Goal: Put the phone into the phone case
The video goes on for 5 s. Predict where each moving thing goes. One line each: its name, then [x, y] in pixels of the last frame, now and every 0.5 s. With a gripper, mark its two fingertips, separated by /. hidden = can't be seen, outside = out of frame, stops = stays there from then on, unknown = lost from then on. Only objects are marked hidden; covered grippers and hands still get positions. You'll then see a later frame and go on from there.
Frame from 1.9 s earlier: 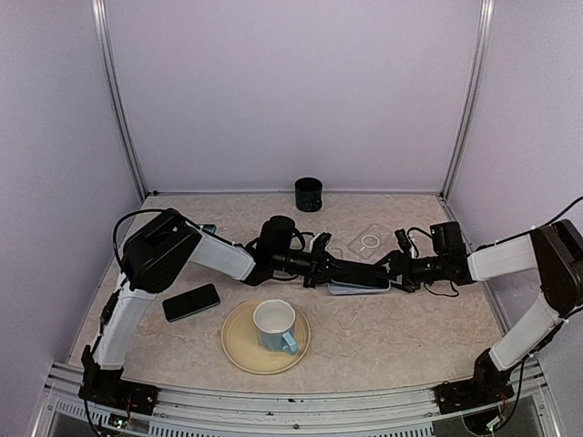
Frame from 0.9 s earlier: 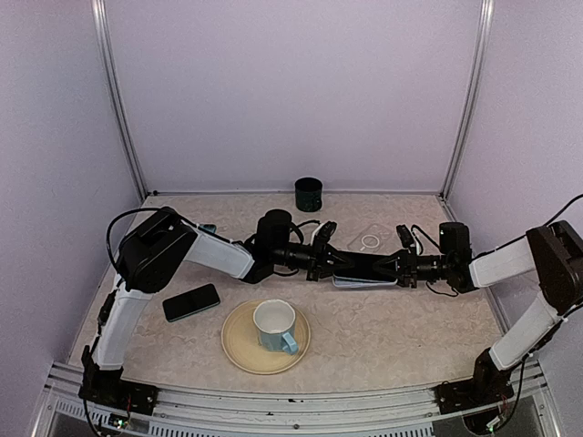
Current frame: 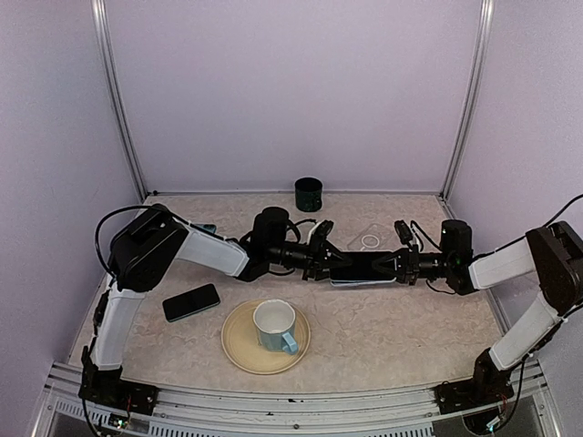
black phone: [363, 266] [364, 264] [366, 260] [364, 260] [359, 264] [357, 267] [355, 265] [357, 259] [360, 252] stops
pale blue phone case: [363, 270] [364, 267] [366, 262] [364, 262] [359, 265] [357, 268] [355, 266] [357, 260] [360, 252] stops
robot's left gripper: [347, 270]/[350, 262] [335, 260]/[341, 250] [324, 256]/[334, 246] [331, 255]/[335, 246] [338, 260]/[338, 255] [336, 262]/[336, 261] [334, 259]/[335, 257] [327, 256]/[332, 250] [336, 265]/[338, 260] stops
robot's right gripper: [374, 265]/[374, 266] [375, 263]/[375, 265] [378, 257]/[378, 258] [376, 259]/[375, 259] [371, 262]/[370, 262] [370, 264]/[370, 265] [369, 262]/[369, 262] [371, 255]/[371, 255] [373, 248]/[372, 248] stops

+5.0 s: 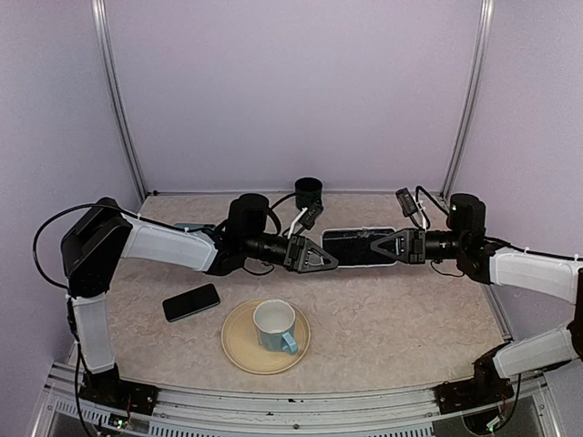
black phone: [359, 248] [359, 248] [358, 254] [357, 255] [357, 257] [356, 257] [353, 264] [349, 270] stops
pale blue phone case: [359, 248] [359, 248] [358, 254] [357, 255] [357, 257] [356, 257] [353, 264] [349, 271] stops
robot's left gripper: [335, 264]/[335, 264] [319, 253]/[323, 249] [328, 236]/[330, 234] [331, 245]/[333, 243] [329, 246]/[329, 246] [326, 244]/[325, 240] [325, 230]/[329, 223] [333, 237]/[349, 255] [333, 243]/[346, 283] [347, 239]/[357, 284] [357, 245]/[365, 290]
robot's right gripper: [372, 245]/[372, 245] [372, 245]/[372, 245] [370, 252]/[370, 252] [370, 252]/[370, 253] [370, 256]/[370, 256] [369, 255]/[369, 255] [367, 260]/[367, 260] [360, 267]/[360, 267] stops

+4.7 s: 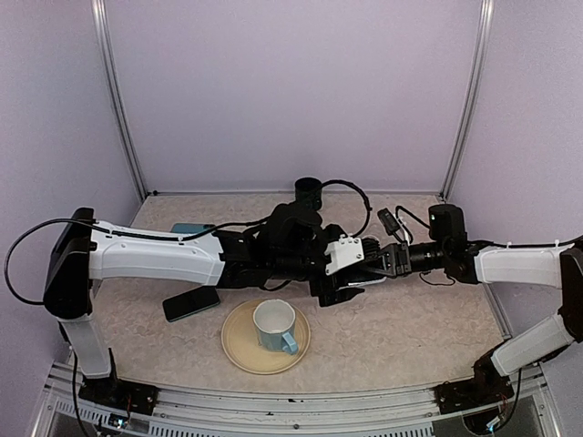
black phone: [349, 269] [349, 270] [349, 266] [349, 267] [349, 267] [349, 263] [352, 251] [356, 254] stops
pale blue phone case: [349, 270] [349, 271] [349, 267] [349, 268] [349, 268] [349, 264] [352, 251] [356, 254] stops
robot's left gripper: [353, 246]/[362, 291] [356, 248]/[363, 292] [353, 248]/[361, 291] [353, 252]/[359, 286] [350, 249]/[356, 290] [322, 249]/[331, 288] [317, 234]/[327, 263] [325, 233]/[327, 244] [323, 239]/[324, 248] [323, 244]/[323, 245] [319, 242]/[319, 243]
robot's right gripper: [359, 266]/[359, 266] [359, 266]/[359, 267] [359, 263]/[359, 263] [358, 264]/[359, 264] [358, 264]/[359, 264] [358, 261]/[359, 262] [364, 253]/[364, 252] stops

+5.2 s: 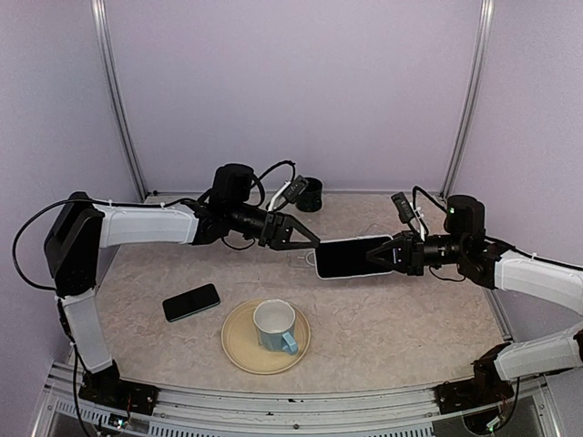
black phone: [354, 258] [353, 261] [352, 265] [347, 270] [344, 273] [343, 273] [341, 267] [341, 245] [343, 227] [344, 218] [344, 210]
pale blue phone case: [354, 258] [353, 261] [352, 265] [347, 270] [344, 273] [343, 273] [341, 267] [341, 245] [343, 227] [344, 218] [344, 210]
robot's left gripper: [318, 242]/[317, 243] [307, 225]/[306, 228] [306, 215]/[307, 234] [332, 233]/[332, 259] [334, 256]/[332, 272] [333, 268]/[333, 270] [332, 264]/[332, 266] [328, 243]/[328, 245] [329, 221]/[330, 222] [332, 216]/[332, 216] [334, 216]/[334, 216]
robot's right gripper: [368, 254]/[368, 253] [368, 258]/[368, 257] [364, 259]/[364, 258] [359, 267]/[359, 267] [354, 271]/[354, 270] [354, 269]/[354, 268] [353, 265]/[356, 257] [357, 248]/[365, 238] [361, 232]/[370, 226] [361, 221]/[366, 219] [355, 225]/[358, 224]

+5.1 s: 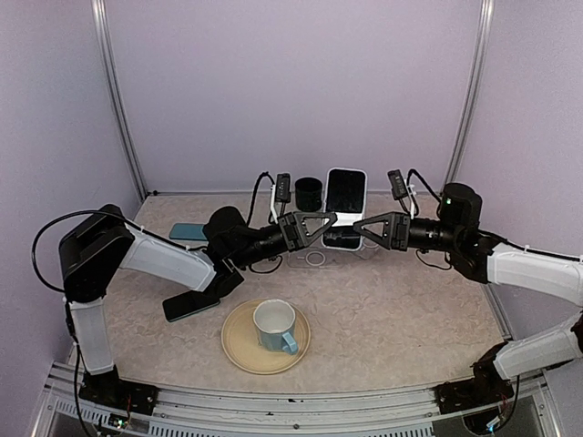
black phone: [344, 209] [346, 214] [348, 218] [381, 227] [397, 243] [404, 257] [405, 263] [408, 265] stops
pale blue phone case: [344, 209] [346, 214] [348, 218] [381, 228] [397, 244] [404, 258] [405, 264] [408, 266] stops
robot's left gripper: [334, 217]/[335, 217] [333, 218]/[335, 216] [315, 227]/[323, 223] [285, 223]/[300, 223] [253, 238]/[274, 240] [239, 256]/[261, 260] [238, 258]/[260, 263] [239, 261]/[263, 266] [239, 261]/[263, 267] [239, 261]/[263, 267] [232, 262]/[258, 267]
robot's right gripper: [354, 226]/[356, 225] [350, 224]/[351, 224] [359, 228]/[360, 229] [394, 232]/[395, 233] [407, 244]/[408, 245] [411, 262]/[413, 263] [413, 266]/[415, 267] [412, 265]/[418, 267] [411, 265]/[421, 269] [411, 266]/[421, 270] [411, 262]/[425, 267]

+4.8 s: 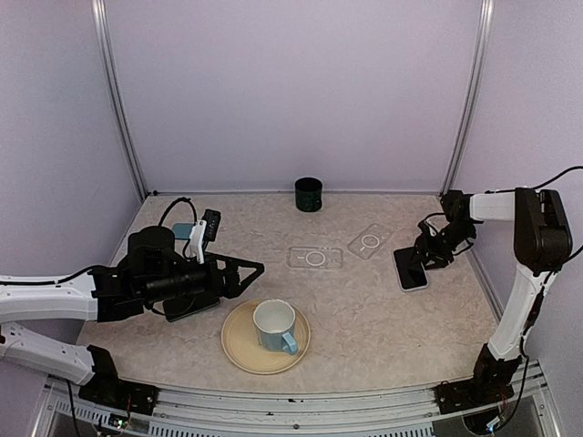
robot's left gripper: [238, 262]/[262, 267] [219, 253]/[248, 256] [186, 209]/[217, 208] [205, 221]/[234, 236] [203, 241]/[230, 261] [200, 260]/[223, 285] [203, 274]/[224, 299] [203, 280]/[222, 305] [200, 282]/[220, 306] [201, 281]/[221, 303] [204, 285]/[222, 303]
robot's right gripper: [410, 262]/[422, 267] [413, 261]/[430, 265] [406, 238]/[433, 241] [386, 232]/[415, 230] [380, 230]/[408, 228] [380, 232]/[408, 229] [377, 233]/[405, 231] stops

